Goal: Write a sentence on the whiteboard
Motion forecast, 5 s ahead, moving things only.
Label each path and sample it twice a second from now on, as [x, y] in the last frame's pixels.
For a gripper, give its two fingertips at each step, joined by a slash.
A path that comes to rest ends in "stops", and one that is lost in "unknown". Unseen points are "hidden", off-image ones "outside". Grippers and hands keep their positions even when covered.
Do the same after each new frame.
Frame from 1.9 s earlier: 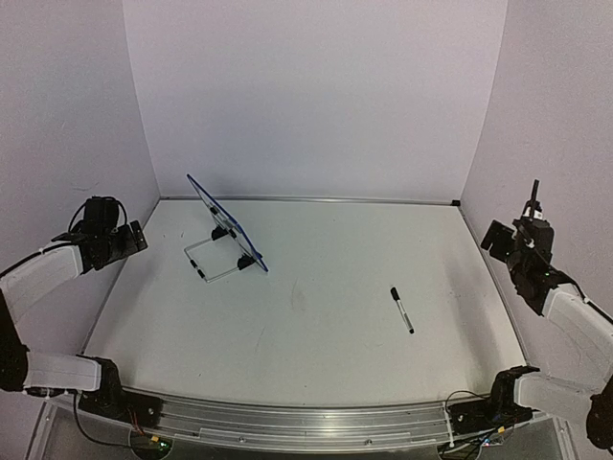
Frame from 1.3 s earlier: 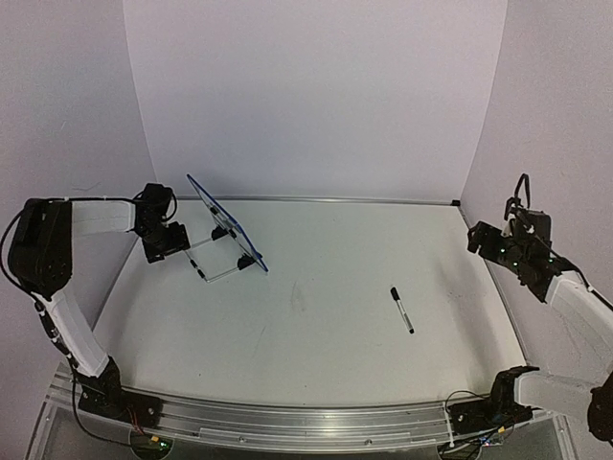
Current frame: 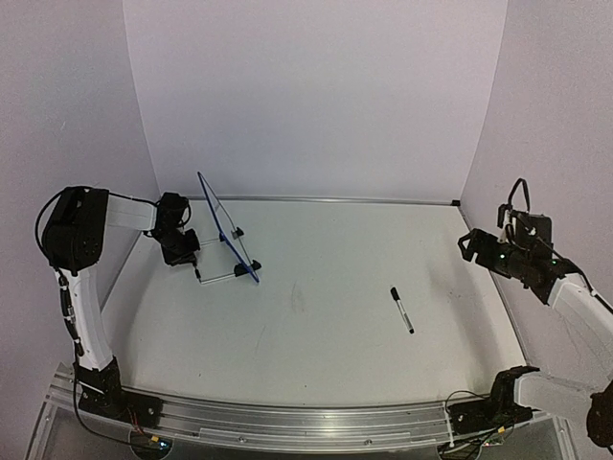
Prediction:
blue-framed whiteboard with stand: [228, 231] [250, 249] [278, 278] [281, 282] [282, 283] [282, 283] [282, 283] [282, 283] [290, 274] [311, 262] [333, 256]
left gripper: [197, 261]/[193, 263] [217, 265]/[214, 265] [245, 274]/[242, 272] [256, 265]/[249, 265] [234, 236]/[220, 238] [204, 212]/[187, 218] [193, 205]/[175, 212] [191, 201]/[172, 210] stops
right gripper: [465, 258]/[459, 241] [443, 265]/[436, 253] [404, 271]/[406, 266] [389, 272]/[391, 268] [362, 274]/[370, 272] [332, 292]/[343, 289] [321, 304]/[329, 300] [321, 305]/[327, 301] [326, 303]/[332, 300] [339, 301]/[347, 299] [356, 300]/[367, 296]

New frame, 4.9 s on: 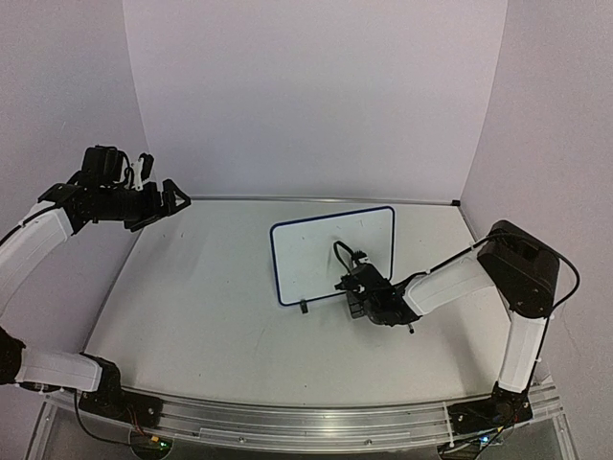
white marker pen: [403, 311] [403, 311] [403, 311] [403, 311] [403, 311] [407, 308] [415, 296] [403, 285] [346, 287] [325, 288] [324, 290]
black marker cap: hidden hidden hidden [395, 293] [395, 293] [399, 289] [408, 274] [390, 259] [327, 263] [304, 265] [302, 266]
left gripper: [191, 201]/[172, 210] [189, 193]/[170, 199] [187, 204]/[170, 209] [184, 223]/[171, 229] [185, 225]/[172, 231] [187, 227]/[174, 232] [201, 232]/[190, 237] [251, 235]/[243, 238] [279, 245]/[269, 253] [298, 260]/[287, 269] [305, 261]/[299, 268]
right gripper: [352, 300]/[367, 297] [369, 302]/[370, 291] [390, 312]/[392, 301] [404, 323]/[418, 318] [404, 325]/[414, 320] [409, 323]/[415, 320] [417, 314]/[423, 312] [407, 306]/[411, 302] [356, 307]/[360, 302] [336, 307]/[340, 301] [333, 308]/[337, 302]

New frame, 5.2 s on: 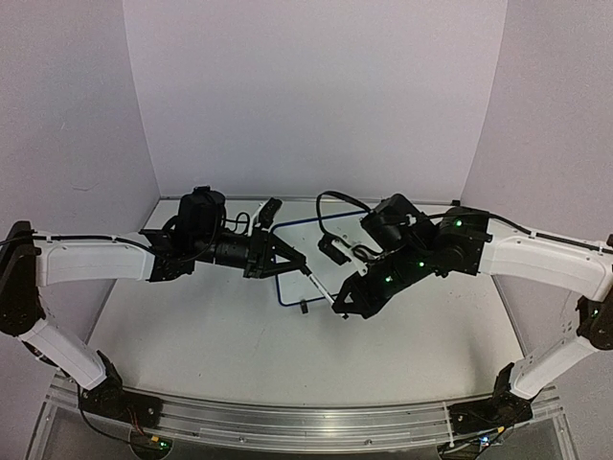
white marker pen: [324, 290] [324, 292] [322, 269] [321, 242] [322, 232] [323, 233] [323, 235] [322, 237] [335, 240] [356, 234] [356, 247]
black marker cap: [302, 266] [302, 269] [294, 249] [290, 228] [289, 220] [291, 221] [291, 223] [289, 227] [252, 197] [230, 272] [232, 316]
left gripper: [306, 259]/[302, 265] [308, 261]/[305, 267] [300, 240]/[297, 246] [294, 218]/[292, 225] [293, 210]/[291, 217] [294, 211]/[292, 218] [294, 213]/[292, 220] [292, 216]/[290, 224] [253, 186]/[252, 193] [233, 263]/[230, 269] [238, 309]/[234, 315]
right gripper: [332, 309]/[336, 303] [332, 310]/[336, 305] [334, 283]/[337, 278] [334, 250]/[336, 245] [331, 237]/[334, 232] [328, 237]/[330, 232] [327, 239]/[330, 234] [328, 241]/[330, 236] [342, 245]/[344, 240] [360, 239]/[363, 234] [359, 250]/[362, 246]

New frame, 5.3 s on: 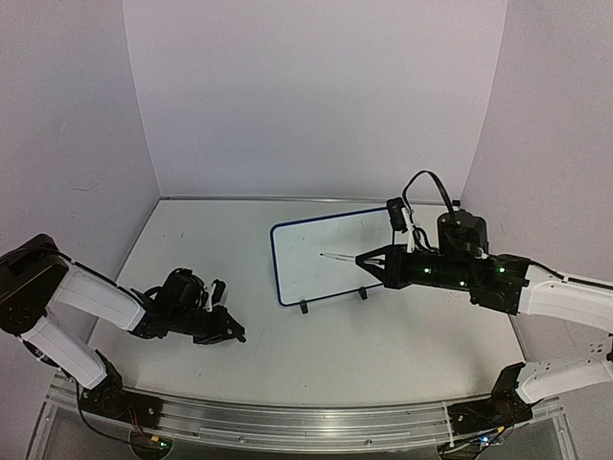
white marker pen: [352, 259] [353, 259] [353, 259] [347, 260] [339, 259] [329, 253] [318, 247] [311, 243] [308, 241] stops
black marker cap: [238, 336] [233, 345] [230, 357] [230, 362] stops
left gripper: [244, 330]/[239, 335] [244, 325]/[231, 331] [244, 306]/[228, 313] [257, 262]/[245, 267] [273, 239]/[265, 243] [278, 237]/[273, 242] [277, 239]/[274, 243] stops
right gripper: [355, 262]/[357, 257] [356, 262]/[358, 257] [356, 262]/[358, 257] [351, 263]/[352, 259] [343, 262]/[345, 257] [331, 256]/[333, 251] [320, 250]/[322, 245] [313, 246]/[315, 241] [309, 244]/[311, 239] stops

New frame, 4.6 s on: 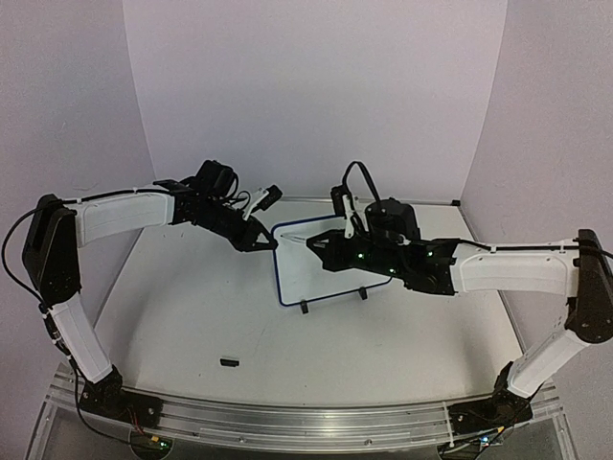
white marker pen: [306, 241] [305, 240] [306, 239] [314, 234] [311, 236] [310, 238] [310, 240] [310, 243] [310, 249] [311, 253] [318, 246]
right gripper: [306, 243]/[308, 239] [305, 243]/[307, 238] [306, 241]/[308, 237] [314, 237]/[316, 232] [311, 239]/[313, 234] [311, 241]/[313, 236] [311, 243]/[313, 238] [311, 246]/[313, 241] [310, 252]/[312, 247] [311, 256]/[313, 251] [319, 249]/[320, 244]

